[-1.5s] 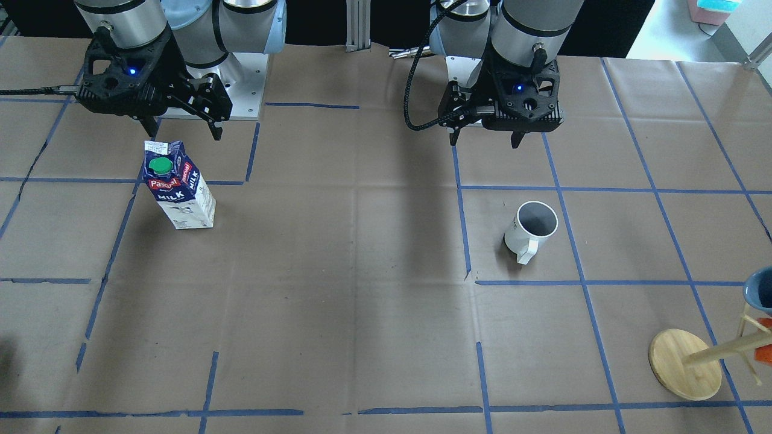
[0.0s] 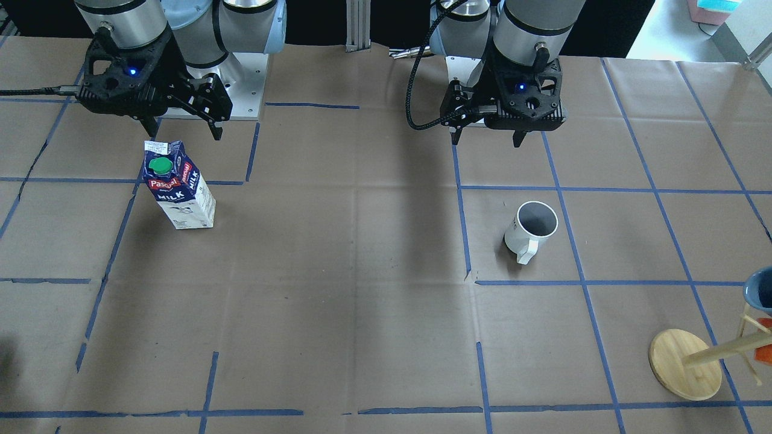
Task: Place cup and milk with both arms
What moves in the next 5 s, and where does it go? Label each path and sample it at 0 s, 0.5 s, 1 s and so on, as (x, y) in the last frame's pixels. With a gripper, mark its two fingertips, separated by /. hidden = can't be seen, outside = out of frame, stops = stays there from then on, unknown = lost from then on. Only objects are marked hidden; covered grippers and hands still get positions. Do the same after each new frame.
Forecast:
white mug: (531, 231) (531, 231) (531, 231) (531, 231) (531, 231) (531, 231) (531, 231) (531, 232) (532, 234) (518, 255) (497, 284)
robot's left gripper: (512, 144)/(457, 142) (532, 145)/(476, 144) (584, 170)/(533, 167) (605, 188)/(558, 186) (592, 200)/(549, 198) (582, 211)/(543, 209) (575, 218)/(539, 217) (562, 222)/(541, 221) (553, 226)/(551, 226) (552, 242)/(550, 242) (528, 274)/(526, 274)

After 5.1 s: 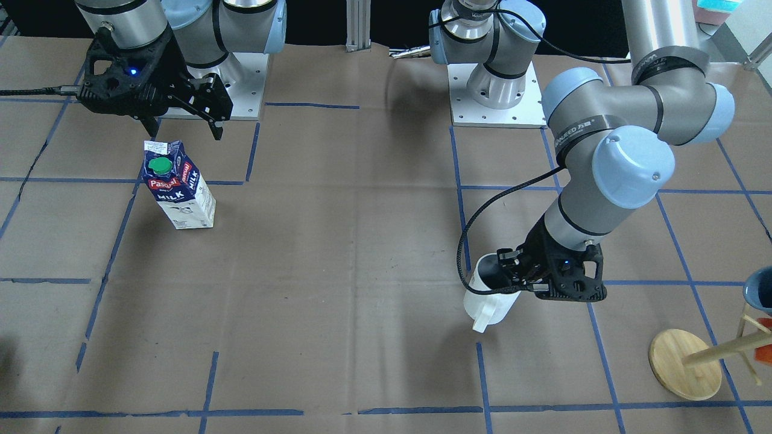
white mug: (492, 292) (437, 324) (398, 345) (391, 347) (385, 349) stops
robot's left gripper: (518, 283)/(516, 283) (468, 316)/(466, 316) (417, 341)/(415, 341) (405, 336)/(403, 336) (403, 336)/(400, 336) (410, 333)/(394, 334) (450, 304)/(398, 307) (501, 199)/(442, 198) (531, 125)/(477, 126) (519, 123)/(467, 122) (517, 124)/(465, 123)
robot's right gripper: (220, 140)/(162, 136) (220, 139)/(161, 136) (219, 139)/(161, 136) (219, 140)/(161, 136) (220, 140)/(161, 136) (218, 140)/(160, 137) (195, 142)/(134, 142) (131, 141)/(71, 144) (157, 128)/(104, 130) (169, 147)/(119, 147) (176, 166)/(129, 164)

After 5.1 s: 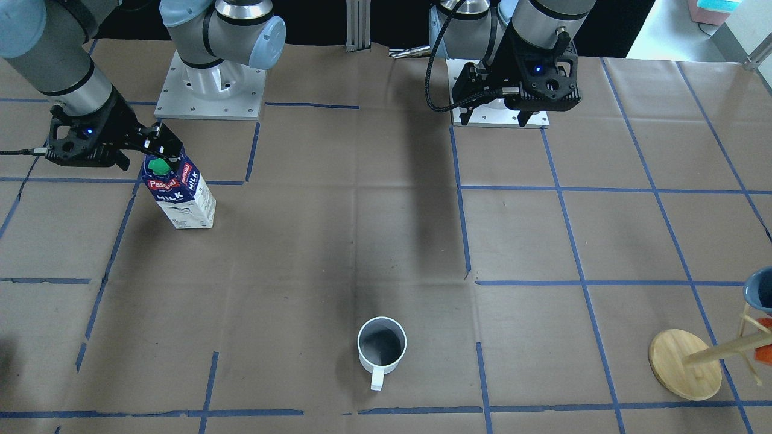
blue and white milk carton: (180, 187) (180, 187) (178, 188) (173, 190) (195, 229) (218, 269) (241, 309) (270, 322) (299, 332) (323, 341) (323, 341)
robot's left gripper: (517, 124)/(465, 123) (518, 123)/(466, 122) (518, 121)/(466, 120) (522, 122)/(469, 122) (528, 123)/(475, 123) (534, 123)/(480, 124) stops
robot's right gripper: (178, 168)/(132, 167) (190, 169)/(146, 169) (189, 170)/(153, 170) (179, 171)/(155, 171) (151, 171)/(124, 170) (148, 205)/(115, 205) (236, 271)/(202, 272) (316, 322)/(284, 323) (341, 326)/(312, 327) (344, 328)/(305, 330) (329, 308)/(268, 311)

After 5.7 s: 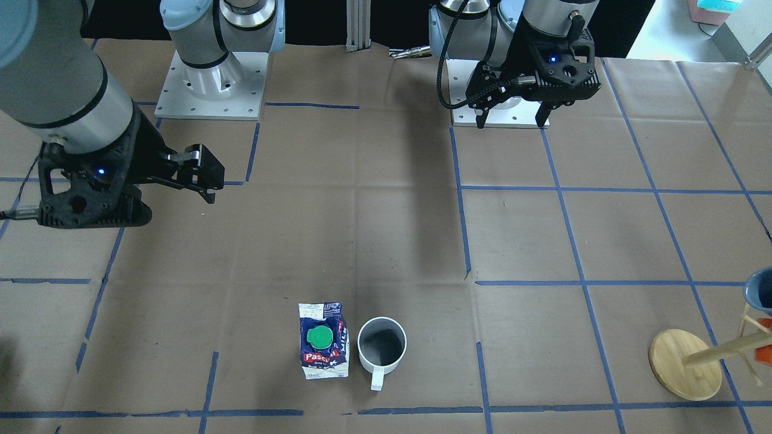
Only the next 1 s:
robot's right gripper: (217, 203)/(150, 206) (219, 158)/(159, 153) (224, 152)/(167, 146)

